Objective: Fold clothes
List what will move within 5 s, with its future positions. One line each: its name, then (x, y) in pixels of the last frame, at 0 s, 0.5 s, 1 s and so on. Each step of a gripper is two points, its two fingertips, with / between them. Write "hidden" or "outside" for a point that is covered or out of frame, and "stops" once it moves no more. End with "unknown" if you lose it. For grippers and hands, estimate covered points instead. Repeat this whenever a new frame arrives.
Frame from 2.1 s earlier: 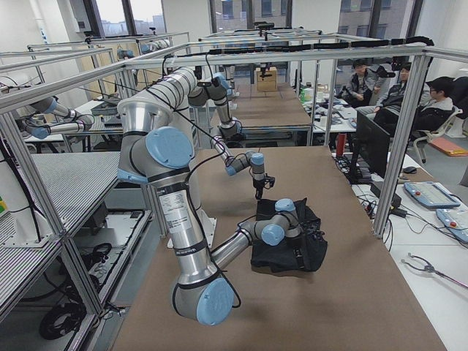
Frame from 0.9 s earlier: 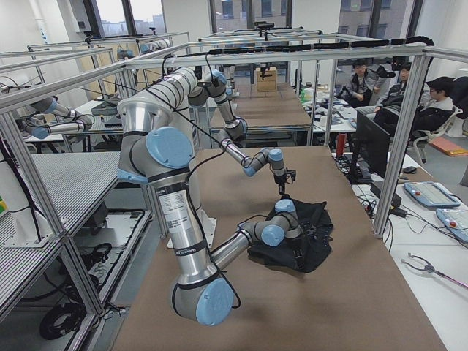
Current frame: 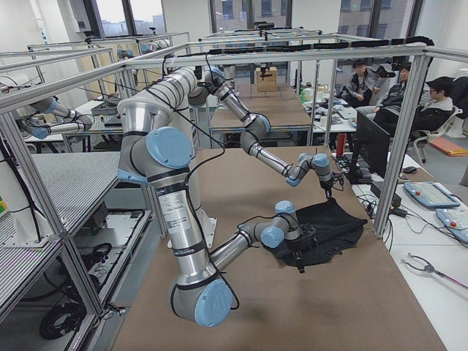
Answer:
black shirt: (314, 233) (316, 233) (317, 233) (317, 233) (317, 233) (315, 233) (310, 234) (304, 234) (298, 234) (294, 235) (293, 235)
left gripper: (302, 273)/(301, 268) (297, 271)/(295, 265) (292, 268)/(290, 263) (288, 265)/(286, 260) (283, 261)/(282, 258) (277, 257)/(277, 254) (267, 251)/(266, 249) (257, 245)/(256, 243) (249, 244)/(248, 242) (247, 246)/(246, 242) (260, 246)/(258, 241)
right gripper: (328, 199)/(331, 199) (328, 193)/(331, 194) (328, 189)/(331, 191) (327, 188)/(330, 191) (326, 188)/(328, 191) stops

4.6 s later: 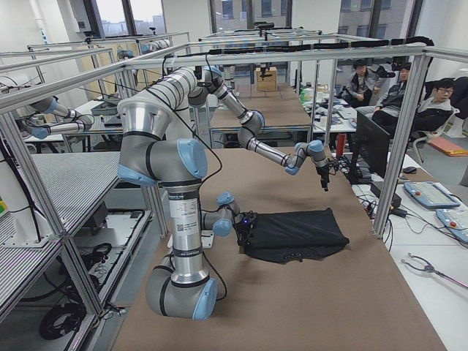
left gripper: (248, 246)/(247, 241) (263, 246)/(262, 241) (278, 244)/(274, 240) (286, 246)/(282, 243) (290, 251)/(287, 247) (281, 247)/(277, 243) (272, 243)/(267, 240) (263, 240)/(258, 236) (260, 239)/(256, 236) (257, 240)/(254, 236) (255, 240)/(253, 237)

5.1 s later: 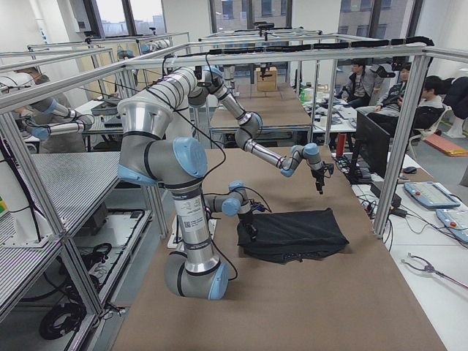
left gripper: (254, 240)/(253, 237) (253, 241)/(252, 238) (252, 241)/(252, 238) (253, 240)/(255, 237) (253, 241)/(255, 238) (252, 243)/(254, 240) (250, 242)/(251, 240) (250, 241)/(250, 239) (248, 244)/(247, 242) (244, 249)/(242, 246) (259, 248)/(256, 244)

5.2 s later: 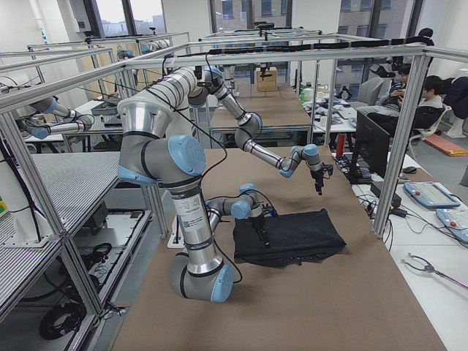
left gripper: (268, 246)/(264, 242) (269, 250)/(264, 246) (270, 253)/(265, 249) (277, 256)/(270, 253) (285, 253)/(278, 250) (295, 247)/(288, 244) (305, 242)/(297, 238) (315, 248)/(306, 244) (325, 258)/(315, 252) (335, 267)/(324, 260) (337, 266)/(326, 260)

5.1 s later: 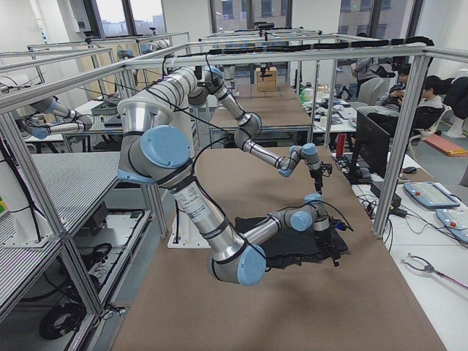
black shirt: (290, 239) (289, 238) (289, 237) (288, 236) (291, 233) (294, 230) stops
left gripper: (337, 265)/(326, 260) (332, 263)/(324, 258) (328, 260)/(321, 256) (323, 258)/(318, 254) (317, 255)/(311, 253) (310, 252)/(304, 252) (303, 250)/(296, 250) (283, 245)/(277, 245) (264, 240)/(259, 240) (249, 237)/(245, 236) (249, 237)/(245, 236)
right gripper: (317, 192)/(320, 195) (306, 198)/(309, 200) (295, 204)/(298, 205) (284, 210)/(286, 211) (286, 205)/(288, 206) (288, 199)/(291, 201) (290, 194)/(293, 196) (276, 198)/(280, 199) (262, 201)/(267, 202) (251, 204)/(256, 204) (250, 204)/(255, 204)

